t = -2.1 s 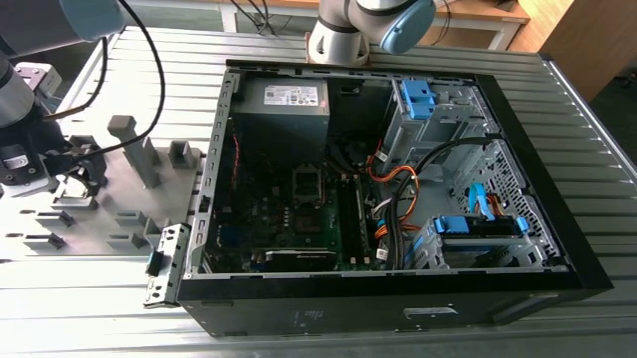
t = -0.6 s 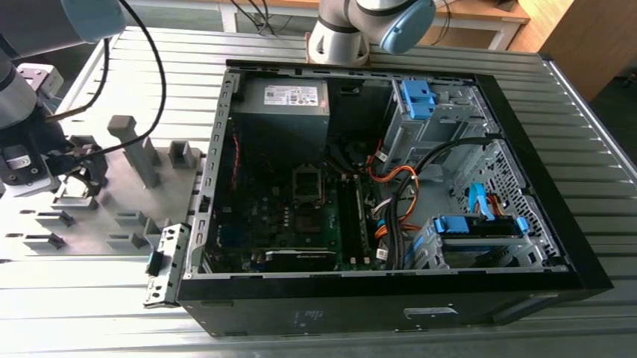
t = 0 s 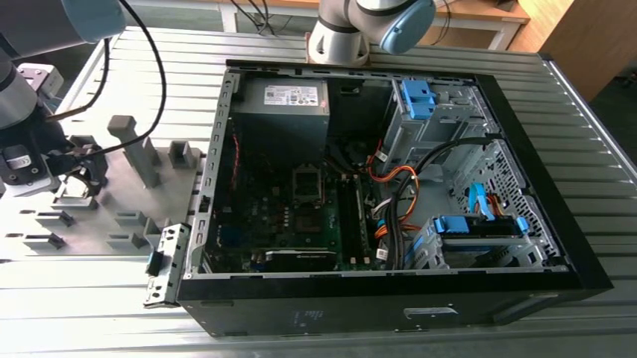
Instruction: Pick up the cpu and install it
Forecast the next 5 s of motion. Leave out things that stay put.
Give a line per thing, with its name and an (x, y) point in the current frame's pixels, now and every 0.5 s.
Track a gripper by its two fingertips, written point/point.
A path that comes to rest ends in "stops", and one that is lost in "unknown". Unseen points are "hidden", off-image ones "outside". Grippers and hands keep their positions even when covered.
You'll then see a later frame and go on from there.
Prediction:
gripper: (101, 197)/(64, 196) (101, 197)/(64, 196) (97, 198)/(69, 197) (97, 198)/(69, 197) (97, 198)/(70, 197) (96, 198)/(71, 197) (96, 198)/(71, 197) (95, 196)/(70, 196) (93, 195)/(68, 194) (92, 193)/(66, 193) (90, 191)/(64, 190)

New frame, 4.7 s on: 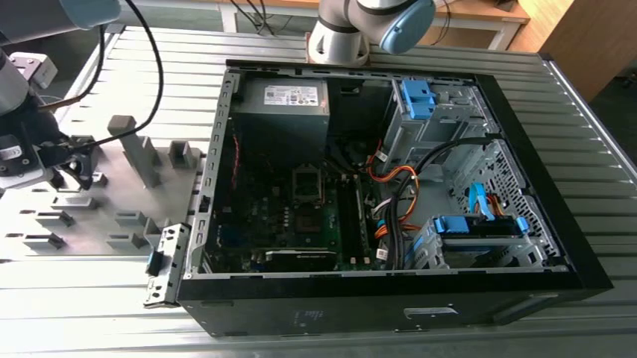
silver CPU chip: (72, 182) (69, 180) (67, 177) (65, 175) (63, 173) (61, 170) (59, 167) (57, 164) (55, 162) stops
gripper: (91, 192)/(65, 191) (89, 190)/(63, 189) (87, 188)/(61, 187) (85, 185)/(59, 185) (83, 183)/(57, 182) (82, 180)/(54, 179) (80, 177)/(52, 177) (78, 175)/(50, 174) (77, 174)/(50, 173) stops

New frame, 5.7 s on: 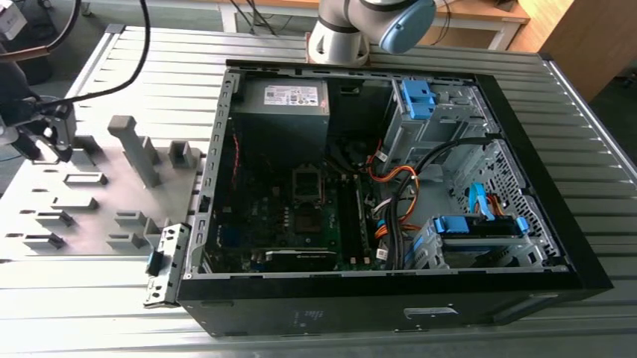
silver CPU chip: (48, 154) (42, 148) (36, 141) (30, 133) (24, 126) (19, 120) (13, 113) (10, 109) (7, 105) (5, 101) (2, 98)
gripper: (69, 164)/(40, 164) (64, 158)/(34, 158) (58, 152)/(27, 151) (52, 145)/(21, 144) (47, 139)/(15, 138) (43, 134)/(10, 132) (37, 127)/(4, 126) (32, 120)/outside (28, 115)/outside (25, 111)/outside (24, 110)/outside

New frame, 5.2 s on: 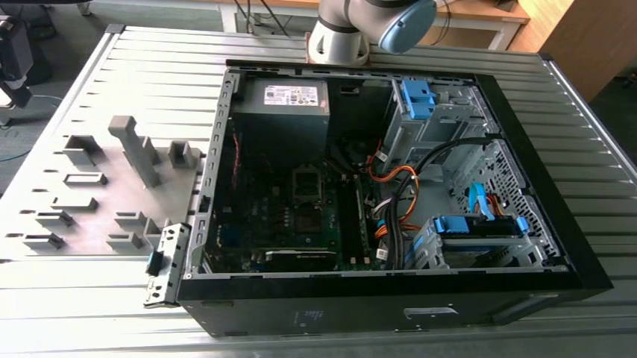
silver CPU chip: (1, 96) (2, 96) (5, 96) (12, 96) (20, 96) (29, 96) (39, 97) (51, 97) (63, 99) (77, 99) (91, 100)
gripper: (24, 110)/outside (25, 110)/outside (29, 110)/outside (35, 110)/outside (44, 110)/(9, 109) (53, 110)/(18, 109) (63, 111)/(28, 109) (74, 111)/(39, 109) (87, 111)/(53, 110) (100, 112)/(66, 110) (114, 112)/(80, 111)

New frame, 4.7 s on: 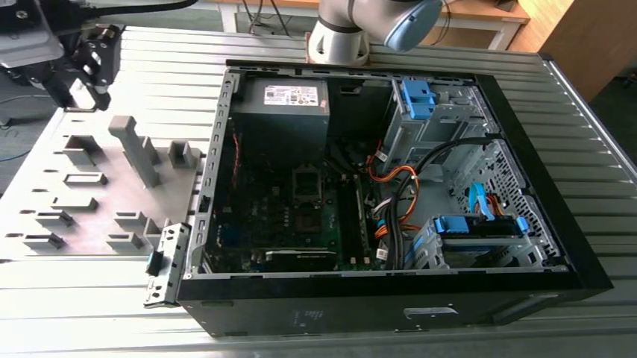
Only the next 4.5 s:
silver CPU chip: (83, 99) (96, 101) (110, 102) (125, 103) (141, 104) (156, 105) (169, 106) (183, 107) (197, 108) (210, 108)
gripper: (106, 112)/(72, 110) (119, 112)/(85, 111) (133, 113)/(99, 111) (147, 113)/(113, 112) (161, 114)/(128, 112) (175, 115)/(142, 113) (190, 115)/(157, 113) (204, 116)/(172, 114) (218, 116)/(186, 114) (232, 117)/(199, 115)

